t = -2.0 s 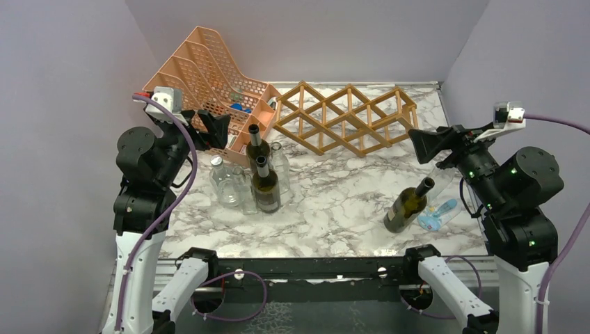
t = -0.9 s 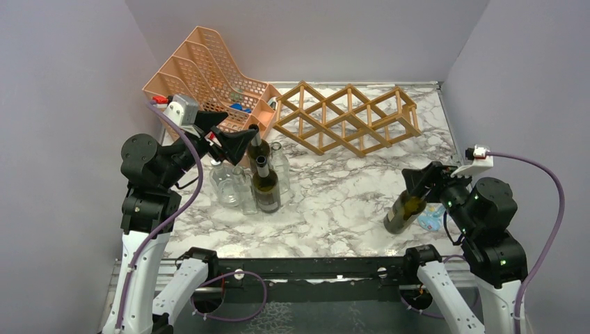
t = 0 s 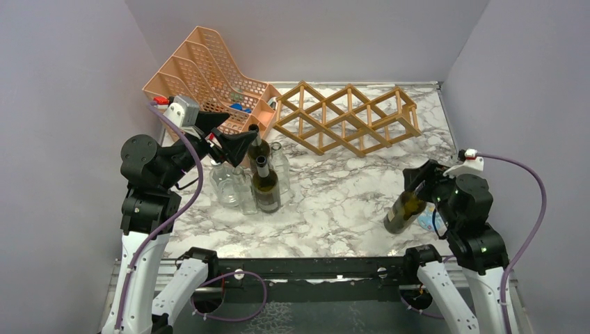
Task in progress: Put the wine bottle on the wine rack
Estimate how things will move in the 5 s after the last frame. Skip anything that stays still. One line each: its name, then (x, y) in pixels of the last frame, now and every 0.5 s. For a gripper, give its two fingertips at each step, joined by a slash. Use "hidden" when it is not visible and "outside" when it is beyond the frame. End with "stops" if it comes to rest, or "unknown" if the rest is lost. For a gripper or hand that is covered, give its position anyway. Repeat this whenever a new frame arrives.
dark green wine bottle: (407, 208) (389, 207) (378, 204) (370, 202) (364, 203) (360, 203) (358, 200) (360, 183) (364, 156) (365, 141) (366, 144)
robot's left gripper: (230, 112)/(256, 130) (242, 111)/(264, 130) (295, 128)/(305, 151) (349, 177)/(357, 202) (352, 190)/(363, 214) (359, 189)/(368, 214) (364, 191)/(370, 213) (359, 176)/(364, 202) (374, 136)/(370, 160) (379, 133)/(366, 148) (382, 140)/(367, 153)
robot's right gripper: (407, 169)/(426, 175) (407, 170)/(413, 171) (393, 164)/(399, 164) (384, 158)/(389, 158) (376, 156)/(380, 154) (371, 155)/(374, 152) (371, 155)/(374, 152) (388, 147)/(404, 139) (393, 160)/(412, 155) (392, 174)/(412, 172) (379, 185)/(394, 183)

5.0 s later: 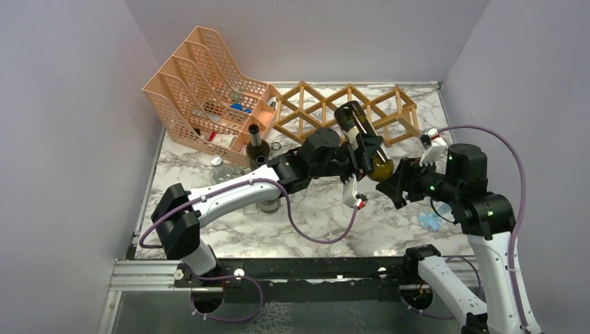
dark green wine bottle: (366, 144) (366, 141) (371, 138) (391, 128) (365, 149) (363, 159) (362, 155) (357, 143) (351, 133) (348, 127) (348, 126)
robot's left gripper: (382, 140)/(368, 153) (381, 138)/(366, 151) (385, 133)/(370, 149) (375, 108)/(376, 139) (327, 108)/(354, 134) (306, 143)/(331, 163) (302, 137)/(329, 155) (300, 135)/(328, 152) (300, 137)/(327, 154) (297, 137)/(325, 153) (294, 136)/(322, 153)
robot's right gripper: (378, 185)/(393, 183) (371, 185)/(378, 184) (374, 182)/(379, 182) (383, 171)/(389, 172) (368, 189)/(373, 189) (365, 197)/(370, 198) (359, 186)/(364, 187) (353, 174)/(357, 176) (346, 165)/(351, 166) (343, 156)/(348, 158) (340, 149)/(353, 154)

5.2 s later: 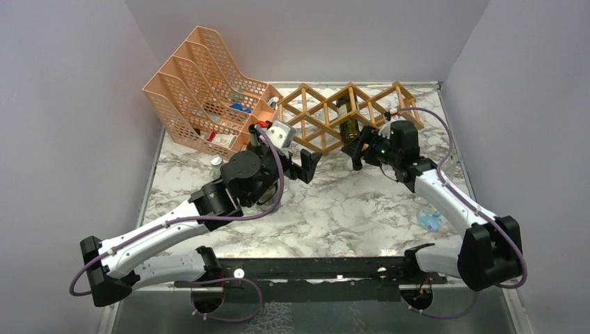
clear glass bottle: (280, 173) (280, 173) (280, 173) (280, 173) (283, 173) (299, 173) (320, 178) (328, 182) (334, 185) (337, 181) (341, 175)
robot's left gripper: (291, 135)/(320, 152) (269, 124)/(301, 141) (241, 122)/(276, 137) (234, 122)/(269, 136) (233, 123)/(268, 137) (252, 128)/(285, 146) (297, 151)/(318, 180) (326, 171)/(340, 198) (329, 176)/(342, 203) (336, 184)/(342, 200) (335, 175)/(338, 195)
robot's right gripper: (343, 149)/(357, 154) (347, 144)/(361, 143) (300, 162)/(313, 152) (273, 158)/(286, 147) (271, 151)/(277, 146) (297, 151)/(303, 145) (332, 158)/(340, 153) (346, 162)/(354, 159) (350, 165)/(357, 161) (350, 167)/(357, 163) (359, 170)/(376, 160)

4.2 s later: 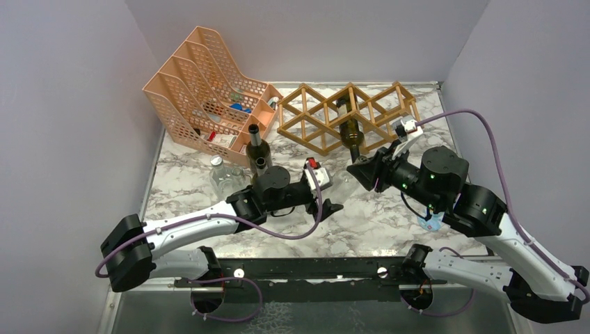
clear glass bottle: (334, 185) (339, 179) (343, 173) (348, 168) (345, 164) (351, 158) (376, 146) (380, 164) (384, 162) (382, 159) (380, 156)
robot's left gripper: (332, 178)/(343, 205) (336, 181)/(341, 200) (339, 169)/(339, 188) (350, 149)/(345, 163) (353, 148)/(346, 160) (354, 140)/(346, 161) (333, 122)/(347, 155) (332, 145)/(351, 170) (324, 147)/(343, 173) (315, 146)/(335, 173) (303, 145)/(324, 172)
robot's right gripper: (349, 166)/(356, 163) (349, 169)/(363, 161) (362, 173)/(380, 163) (356, 183)/(376, 173) (347, 188)/(365, 179) (353, 183)/(368, 178) (374, 173)/(391, 172) (375, 190)/(393, 190) (376, 177)/(394, 180) (367, 183)/(384, 186) (365, 178)/(380, 181)

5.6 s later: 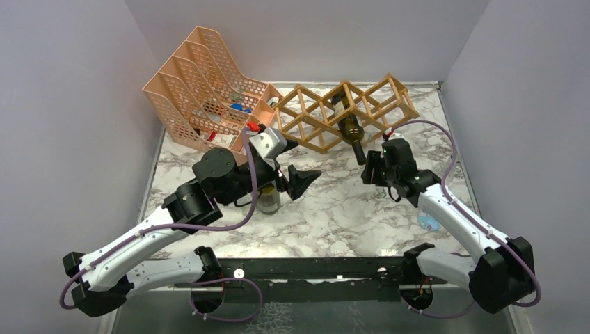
clear glass bottle: (380, 154) (381, 150) (381, 145) (377, 138) (373, 131) (369, 126) (366, 123) stops
robot's right gripper: (365, 175)/(380, 176) (367, 170)/(382, 169) (370, 168)/(385, 167) (365, 159)/(380, 157) (361, 152)/(374, 151) (359, 146)/(372, 145) (356, 142)/(369, 141) (353, 139)/(372, 139) (359, 138)/(378, 139) (364, 160)/(374, 161) (364, 154)/(370, 154)

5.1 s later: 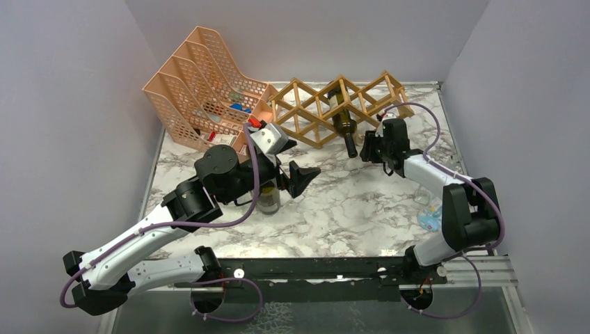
clear glass bottle: (436, 183) (436, 183) (436, 183) (436, 183) (436, 183) (422, 166) (408, 158) (403, 155) (405, 156) (397, 154) (382, 143)
robot's left gripper: (297, 142)/(320, 168) (294, 142)/(317, 166) (285, 141)/(310, 166) (286, 143)/(310, 168) (286, 144)/(310, 169) (310, 146)/(331, 172) (352, 147)/(368, 174) (389, 151)/(402, 181) (396, 150)/(404, 168) (391, 145)/(391, 164) (381, 124)/(377, 141)
robot's right gripper: (361, 154)/(373, 154) (368, 140)/(388, 141) (411, 132)/(436, 140) (435, 139)/(464, 153) (446, 157)/(457, 163) (439, 140)/(448, 144) (432, 127)/(441, 129) (429, 133)/(438, 134) (424, 134)/(438, 136) (412, 142)/(438, 139) (389, 153)/(411, 145)

